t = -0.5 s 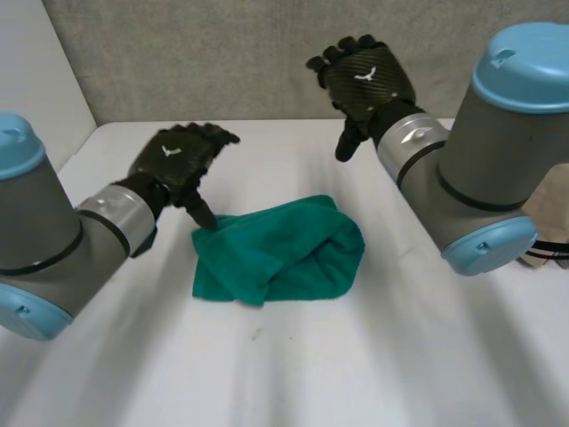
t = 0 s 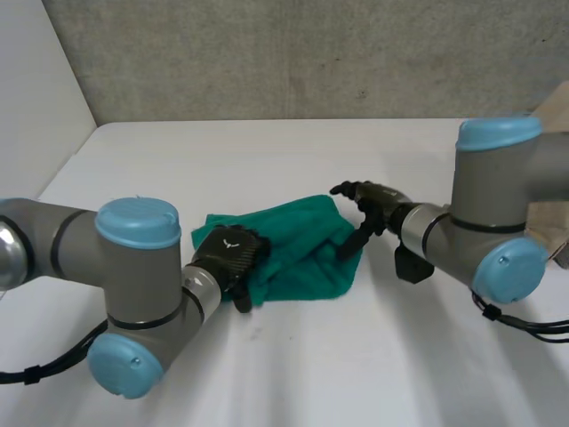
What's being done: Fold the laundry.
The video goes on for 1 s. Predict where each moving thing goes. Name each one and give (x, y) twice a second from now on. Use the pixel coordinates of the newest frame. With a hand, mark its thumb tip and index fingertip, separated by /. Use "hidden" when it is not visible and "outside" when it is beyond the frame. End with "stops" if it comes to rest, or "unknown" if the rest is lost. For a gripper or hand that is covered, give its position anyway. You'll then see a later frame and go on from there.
green towel: (279, 252) (300, 243) (333, 257)
left robot hand: (244, 310)/(268, 246) (220, 257)/(235, 223) (202, 270)/(237, 190)
right robot hand: (340, 256)/(332, 191) (381, 239)/(372, 216) (406, 234)/(397, 213)

